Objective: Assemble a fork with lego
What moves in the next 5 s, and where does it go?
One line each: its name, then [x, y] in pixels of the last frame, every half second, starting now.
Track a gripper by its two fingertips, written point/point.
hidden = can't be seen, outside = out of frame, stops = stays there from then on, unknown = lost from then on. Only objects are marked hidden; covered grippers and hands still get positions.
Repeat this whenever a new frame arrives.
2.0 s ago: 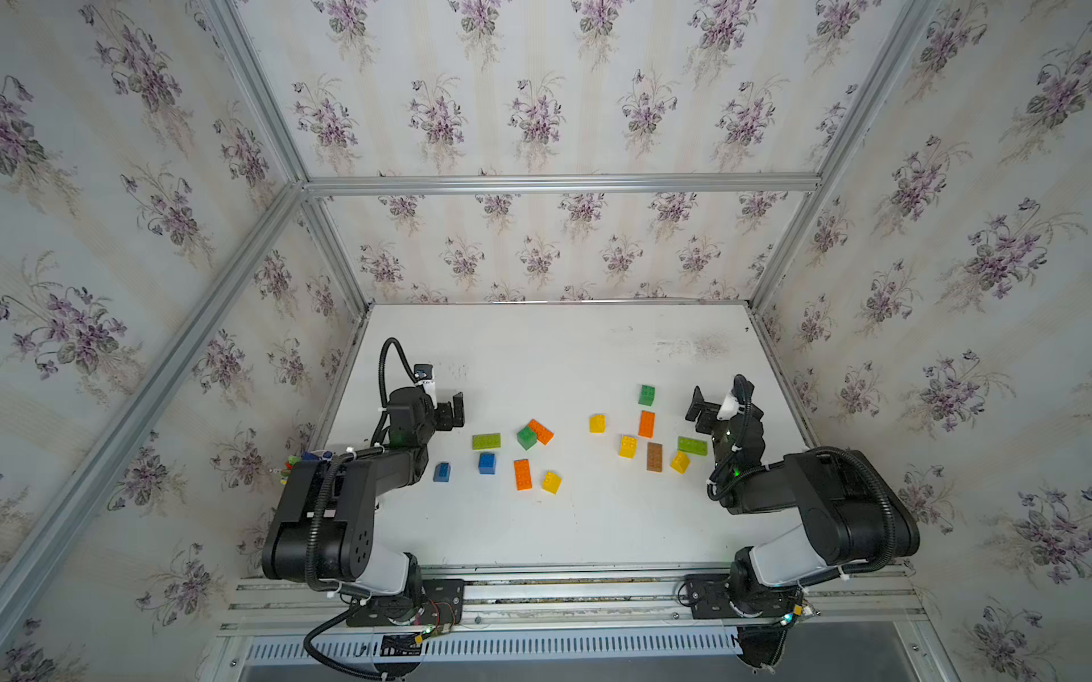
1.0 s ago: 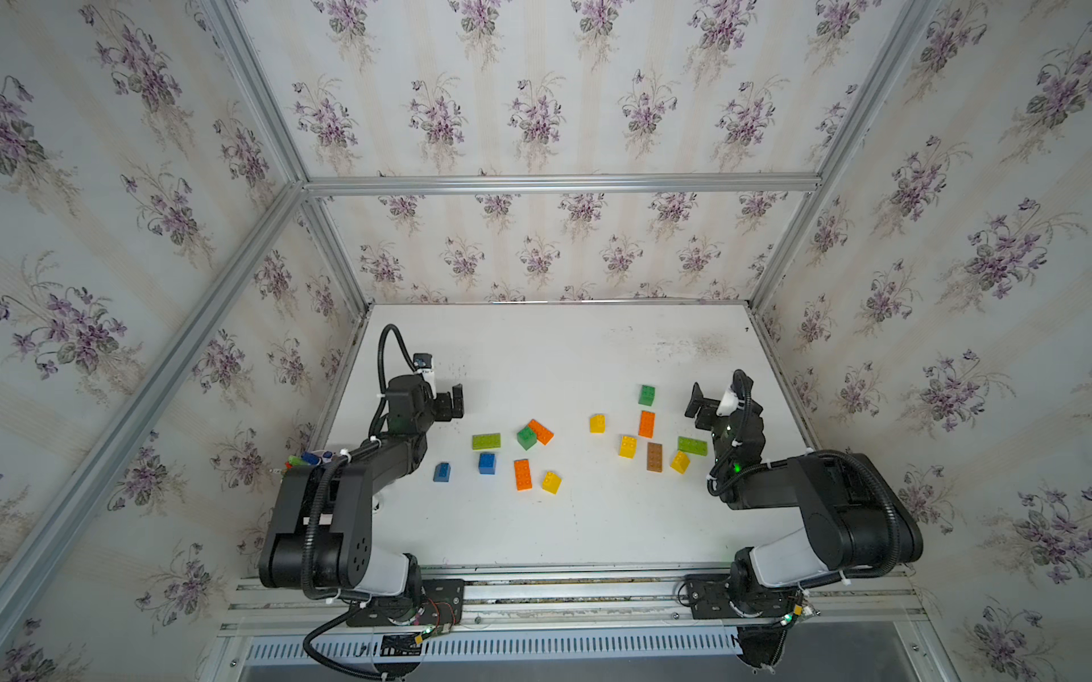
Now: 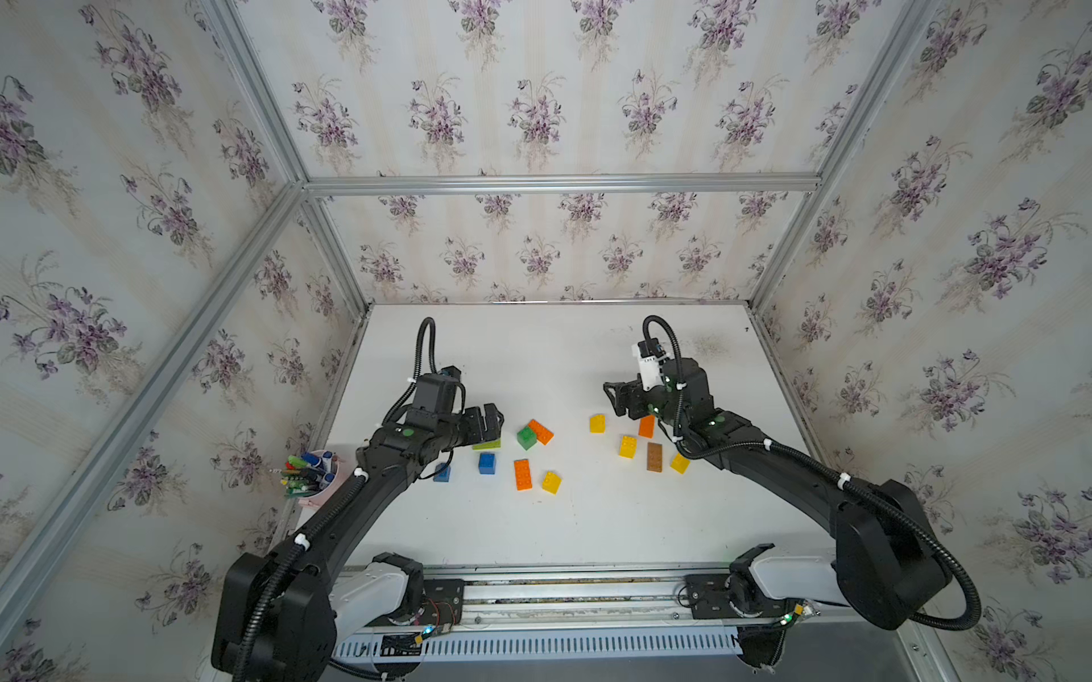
green square brick: [526, 438] [526, 438] hidden hidden hidden hidden hidden [519, 401] stops
orange long brick: [539, 431] [539, 431] [546, 421] [557, 404] [569, 387] stops
robot's left gripper: [463, 426]/[502, 418] [500, 445]/[540, 432] [510, 443]/[546, 432] [513, 439]/[534, 433] [511, 431]/[525, 429] [492, 418]/[522, 412] [500, 405]/[532, 396] [499, 404]/[531, 393] [502, 405]/[527, 398] [504, 405]/[520, 403] [508, 415]/[523, 414]
robot's right gripper: [606, 386]/[637, 377] [590, 405]/[619, 395] [592, 414]/[620, 403] [586, 419]/[613, 408] [570, 430]/[592, 413] [558, 405]/[581, 389] [565, 386]/[589, 372] [570, 384]/[591, 371] [566, 390]/[583, 377] [568, 388]/[581, 378] [574, 395]/[581, 388]

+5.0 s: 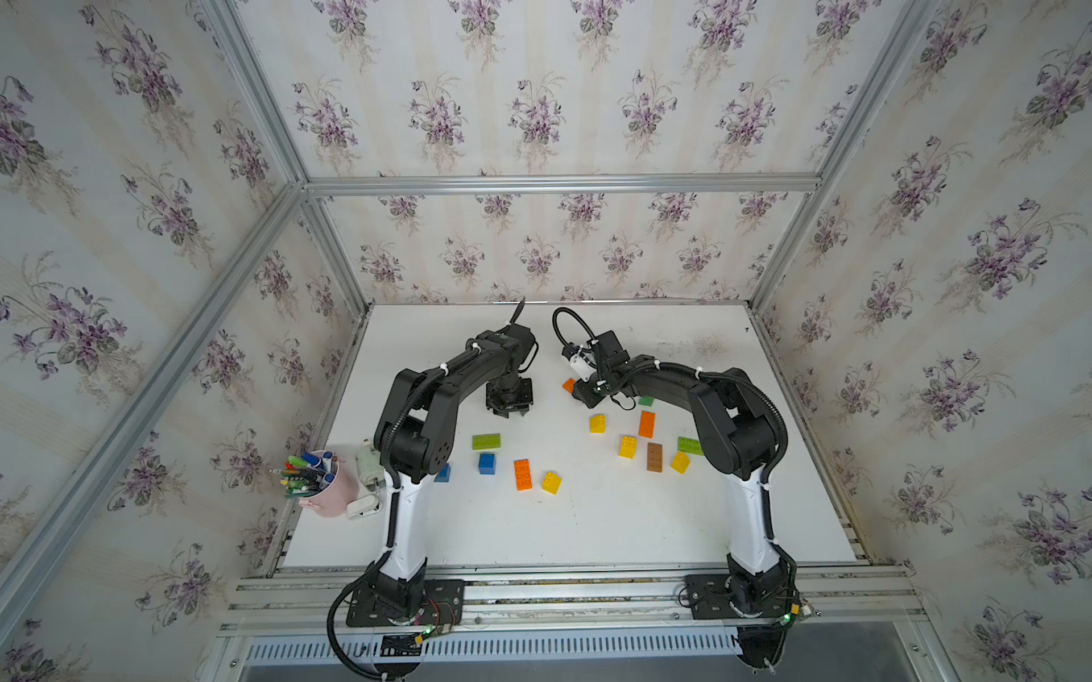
orange long brick: [573, 389] [568, 404] [567, 406] [567, 409] [568, 415] [566, 419] stops
robot's left gripper: [508, 415]/[523, 414] [504, 422]/[529, 419] [502, 399]/[525, 397] [504, 404]/[516, 403] [510, 421]/[523, 420] [503, 428]/[536, 424] [497, 421]/[536, 415] [482, 425]/[518, 414] [475, 432]/[511, 417] [469, 430]/[503, 411] [467, 436]/[500, 417]
robot's right gripper: [574, 395]/[581, 388] [570, 410]/[576, 403] [568, 411]/[574, 403] [568, 414]/[575, 406] [570, 421]/[577, 413] [568, 426]/[576, 415] [564, 427]/[575, 410] [564, 425]/[573, 410] [568, 429]/[574, 419] [553, 412]/[554, 406] [557, 430]/[564, 416]

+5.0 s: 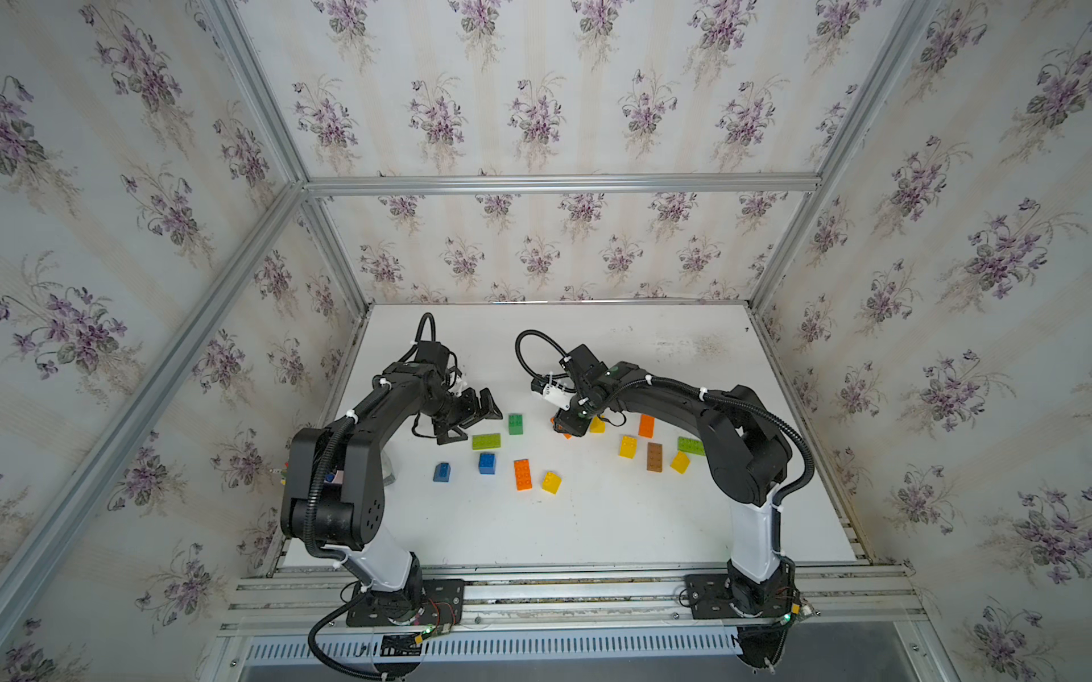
orange long brick: [563, 426] [563, 426] [561, 426] [561, 423] [526, 407] [512, 411] [514, 418] stops
robot's right gripper: [557, 430]/[564, 416] [558, 430]/[569, 415] [559, 431]/[566, 422] [559, 426]/[565, 416] [527, 413]/[529, 402] [513, 418]/[513, 407] [515, 423]/[515, 412] [512, 424]/[511, 413] [513, 424]/[513, 413] [517, 431]/[518, 413] [518, 432]/[524, 411]

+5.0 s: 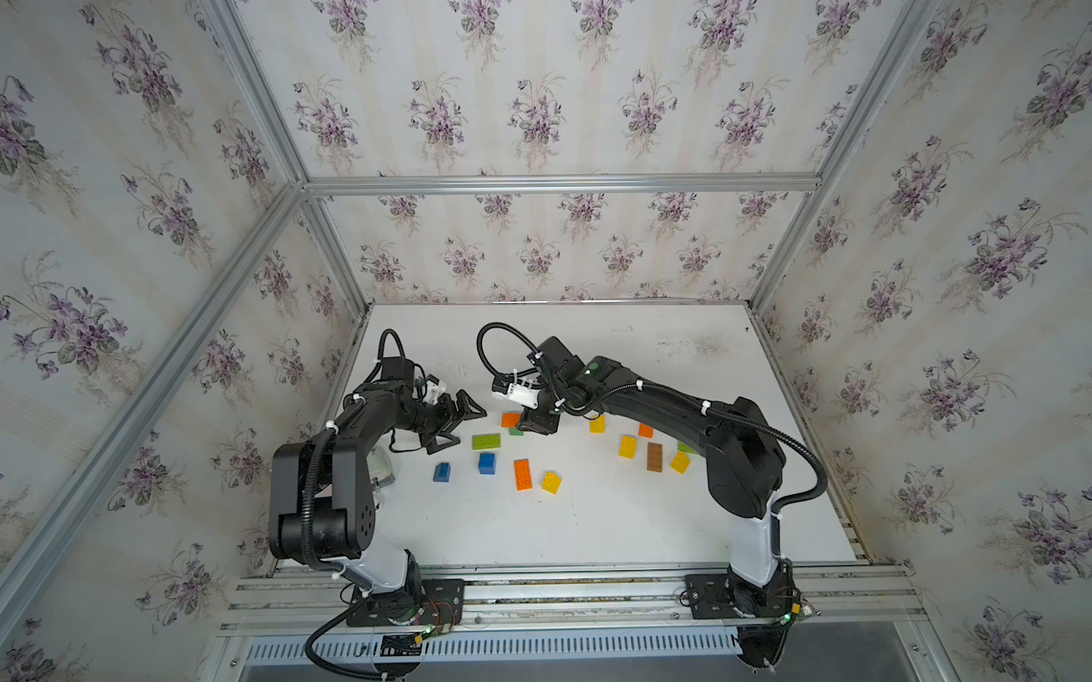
orange long brick: [522, 474] [522, 474] [522, 474] [522, 474] [530, 471] [547, 459] [558, 449] stops
robot's right gripper: [518, 429]/[524, 408] [512, 468]/[526, 452] [508, 474]/[529, 464] [514, 472]/[531, 464] [516, 473]/[526, 464] [524, 457]/[531, 447] [548, 454]/[551, 441] stops

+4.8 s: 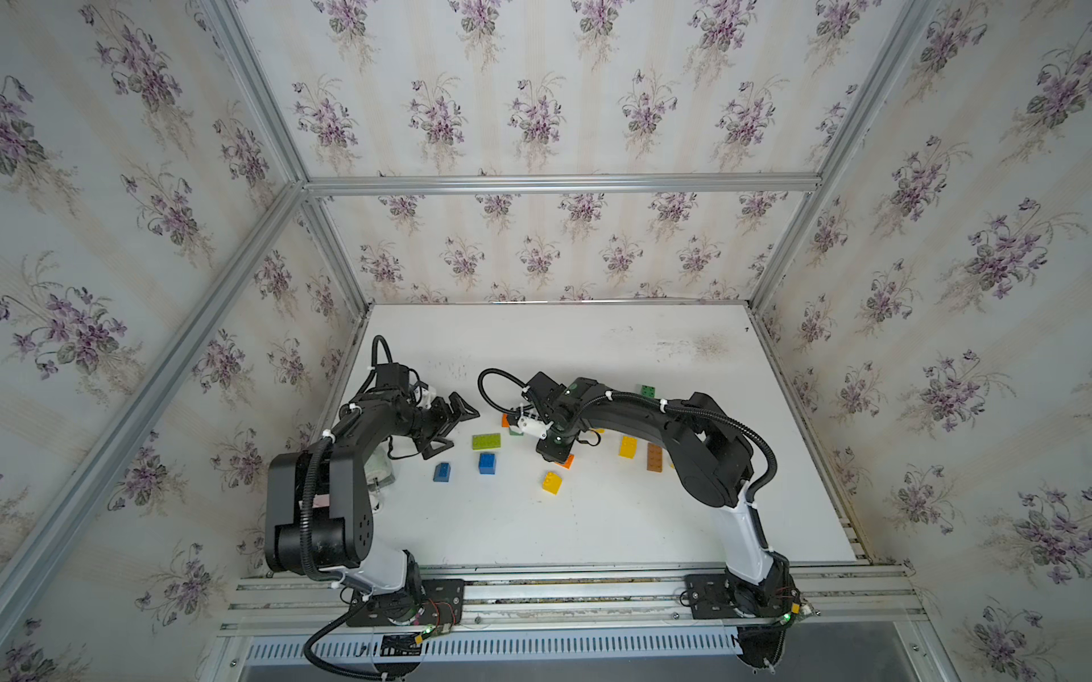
orange long brick: [560, 457] hidden hidden hidden [530, 416] stops
robot's left gripper: [452, 443]/[478, 415] [458, 439]/[482, 412] [485, 428]/[505, 407] [497, 428]/[511, 412] [502, 430]/[512, 419] stops
robot's right gripper: [548, 459]/[553, 446] [550, 453]/[553, 442] [537, 422]/[537, 411] [521, 413]/[521, 403] [521, 419]/[521, 408] [520, 420]/[520, 410] [520, 423]/[521, 413] [520, 425]/[520, 414] [517, 424]/[516, 413] [518, 433]/[517, 422] [519, 422]/[518, 411]

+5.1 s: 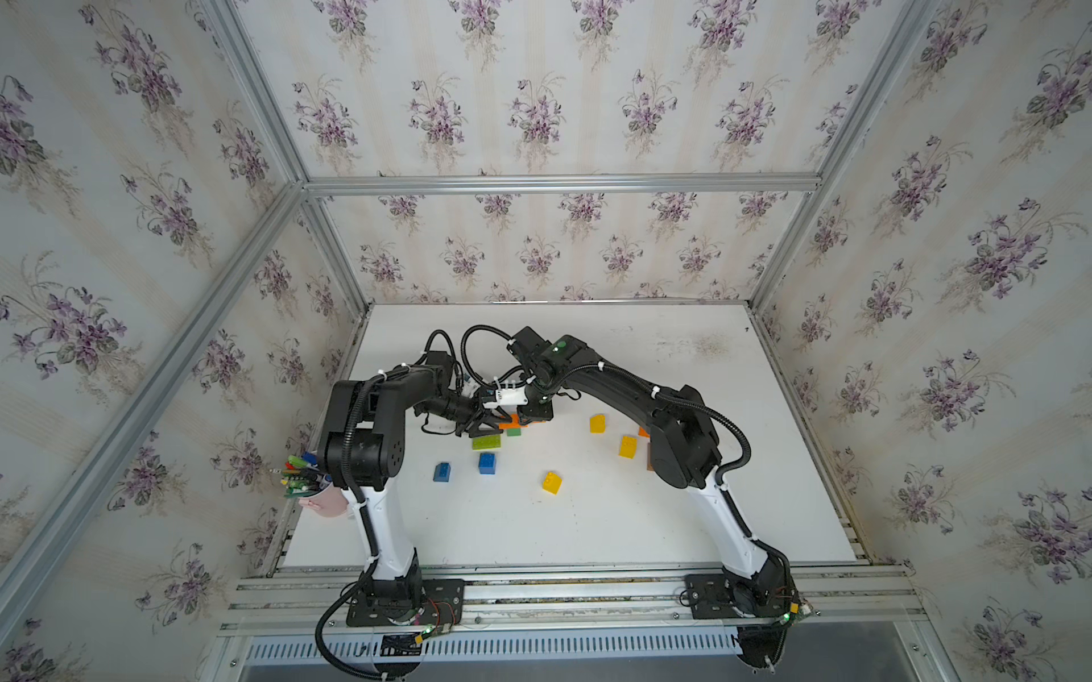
robot's left gripper: [502, 431]/[511, 421] [503, 431]/[512, 422] [500, 431]/[509, 421] [492, 429]/[506, 415] [482, 428]/[499, 409] [478, 429]/[496, 408] [459, 432]/[477, 408] [445, 440]/[461, 413] stops
robot's right gripper: [521, 422]/[520, 411] [518, 423]/[517, 413] [520, 430]/[519, 420] [519, 424]/[519, 413] [523, 425]/[524, 412] [523, 427]/[525, 407] [506, 424]/[508, 403] [491, 439]/[492, 418] [491, 451]/[491, 432] stops

